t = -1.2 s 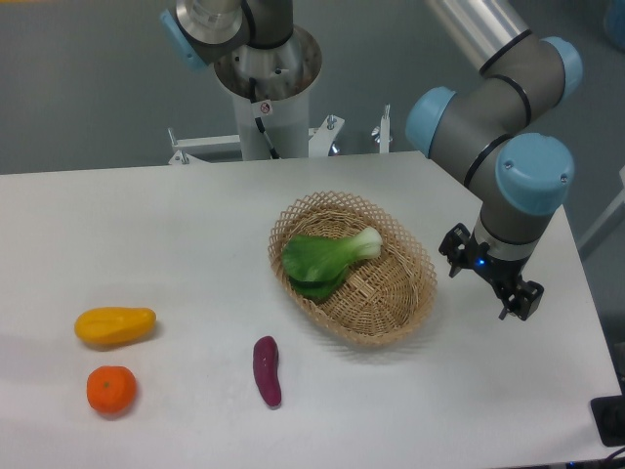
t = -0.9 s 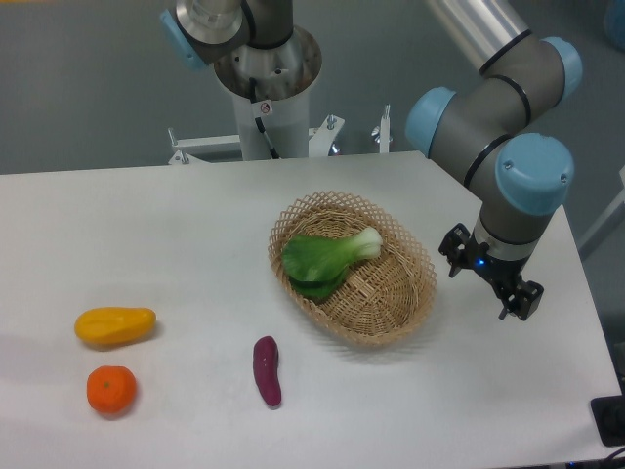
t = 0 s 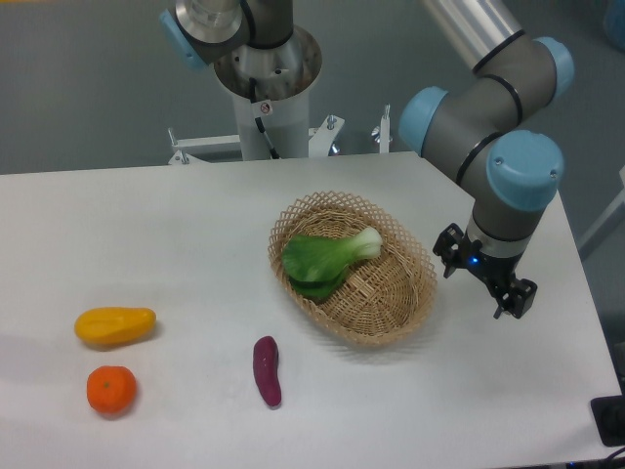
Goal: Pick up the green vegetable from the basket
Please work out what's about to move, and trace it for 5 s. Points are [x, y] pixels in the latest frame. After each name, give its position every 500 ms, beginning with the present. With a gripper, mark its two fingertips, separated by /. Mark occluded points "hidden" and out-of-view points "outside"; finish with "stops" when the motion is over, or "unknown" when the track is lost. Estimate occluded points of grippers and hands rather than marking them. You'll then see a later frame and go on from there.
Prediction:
green bok choy: [325, 262] [325, 262] [325, 262] [325, 262] [325, 262] [328, 265] [340, 269] [368, 280] [408, 301] [427, 307] [441, 310]
gripper: [485, 316]/[441, 279] [446, 292]/[406, 256] [381, 271]/[349, 233] [358, 264]/[329, 226] [353, 270]/[325, 234] [342, 263]/[334, 252] [350, 261]/[346, 256] [379, 270]/[374, 265] [421, 292]/[414, 286] [433, 297]/[428, 292] [460, 301]/[454, 297]

